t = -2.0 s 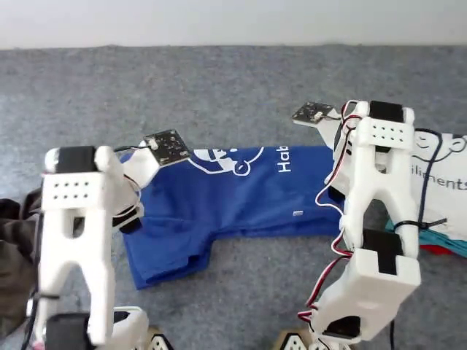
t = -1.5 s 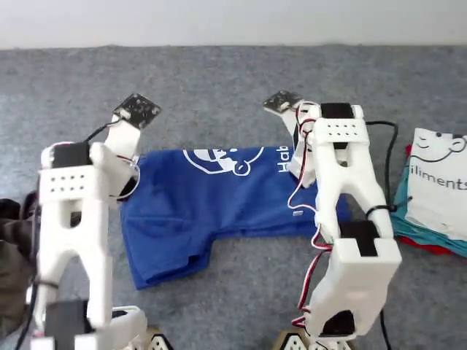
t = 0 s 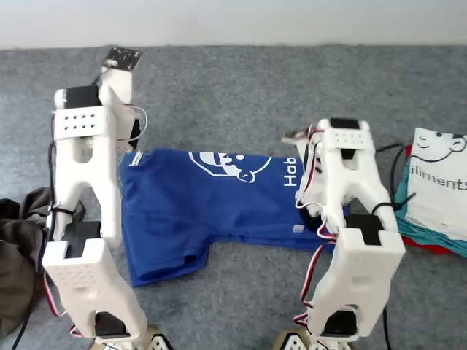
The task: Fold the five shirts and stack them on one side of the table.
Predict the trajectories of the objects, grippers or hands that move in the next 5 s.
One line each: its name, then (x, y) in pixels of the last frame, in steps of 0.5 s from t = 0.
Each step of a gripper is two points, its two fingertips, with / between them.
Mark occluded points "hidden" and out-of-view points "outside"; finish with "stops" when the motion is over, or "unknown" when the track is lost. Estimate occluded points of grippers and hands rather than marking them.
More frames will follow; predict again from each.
blue printed shirt: (225, 209) (225, 209) (225, 209) (225, 209) (225, 209) (225, 209) (232, 202) (236, 200) stops
right gripper: (317, 230)/(336, 218) (260, 242)/(272, 226) (202, 253)/(207, 234) (171, 260)/(173, 243) (156, 265)/(157, 253) (141, 271)/(142, 263) (150, 221)/(153, 215) (170, 190)/(174, 184) (169, 178)/(174, 173) (181, 172)/(186, 168) (192, 166)/(197, 162)

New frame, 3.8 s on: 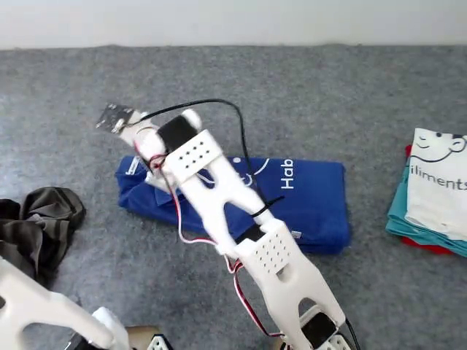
blue printed shirt: (236, 200) (236, 200) (236, 200) (237, 200) (237, 200) (238, 200) (238, 200) (238, 200) (238, 200) (238, 200) (249, 202)
right gripper: (165, 180)/(169, 175) (176, 174)/(181, 170) (188, 169)/(193, 165) (197, 166)/(203, 161) (198, 173)/(206, 165) (199, 180)/(210, 169) (222, 187)/(239, 178) (260, 193)/(286, 189) (297, 199)/(332, 201) (316, 202)/(342, 205) (332, 203)/(344, 204)

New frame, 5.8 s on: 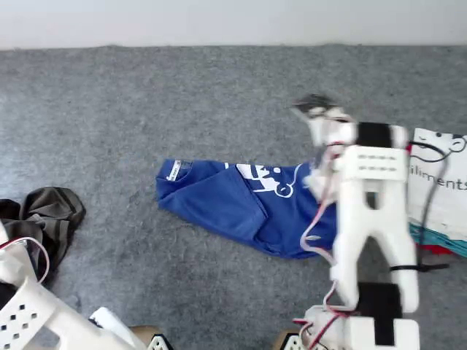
blue printed shirt: (261, 201) (233, 196) (221, 194) (217, 192) stops
left gripper: (9, 276)/(26, 270) (9, 276)/(26, 270) (9, 276)/(26, 270) (9, 276)/(26, 270) (19, 279)/(34, 273) (26, 283)/(38, 277) stops
right gripper: (326, 188)/(333, 187) (245, 188)/(251, 184) (202, 183)/(208, 178) (201, 170)/(211, 162) (197, 190)/(206, 181) (196, 194)/(202, 187) (187, 190)/(193, 184) (162, 204)/(167, 197) (189, 198)/(195, 192) (228, 219)/(238, 214) (240, 214)/(256, 208)

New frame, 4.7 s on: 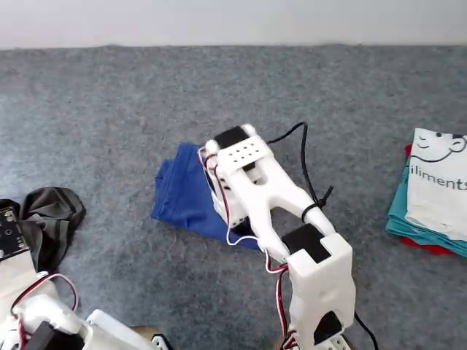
blue printed shirt: (215, 191) (215, 191) (215, 191) (215, 192) (220, 199) (244, 213) (260, 196) (276, 179) stops
right gripper: (241, 231)/(253, 226) (239, 210)/(261, 203) (236, 219)/(273, 210) (233, 219)/(270, 212) (242, 219)/(254, 215) (272, 217)/(280, 212) (296, 196)/(307, 188) (320, 175)/(335, 163) (309, 219)/(328, 205) (310, 219)/(331, 206) (296, 181)/(333, 184)

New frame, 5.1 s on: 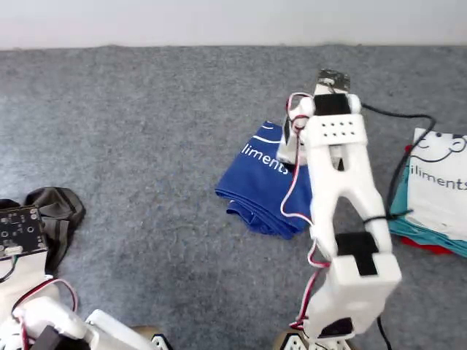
blue printed shirt: (276, 179) (276, 179) (277, 179) (297, 174) (369, 162) (441, 155) (454, 165) (449, 169) (451, 177) (453, 184) (456, 184)
right gripper: (292, 172)/(333, 179) (285, 162)/(323, 176) (289, 164)/(304, 171) (314, 157)/(322, 160) (383, 147)/(391, 149) (451, 151)/(457, 154) (464, 161)/(466, 163) outside outside outside outside

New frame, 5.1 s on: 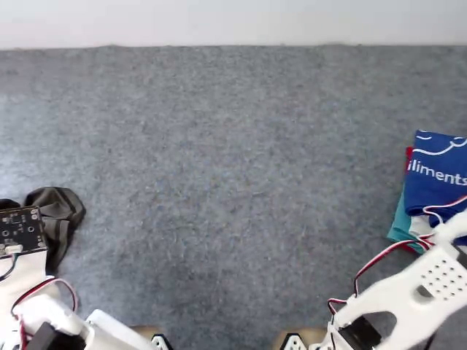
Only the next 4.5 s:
dark gray printed shirt: (23, 248) (23, 248) (23, 248) (23, 248) (23, 248) (23, 248) (22, 244) (24, 222) (65, 202) (127, 194)
left gripper: (26, 283)/(38, 280) (26, 283)/(38, 280) (26, 283)/(38, 280) (24, 282)/(39, 279) (15, 277)/(41, 276) (7, 272)/(29, 272) (6, 255)/(17, 254) (16, 194)/(23, 193) (82, 157)/(89, 160) (176, 167)/(182, 172)
right gripper: outside outside (451, 210)/(458, 213) (461, 211)/(466, 214) outside outside (460, 226)/(466, 230) (458, 228)/(465, 232) stops

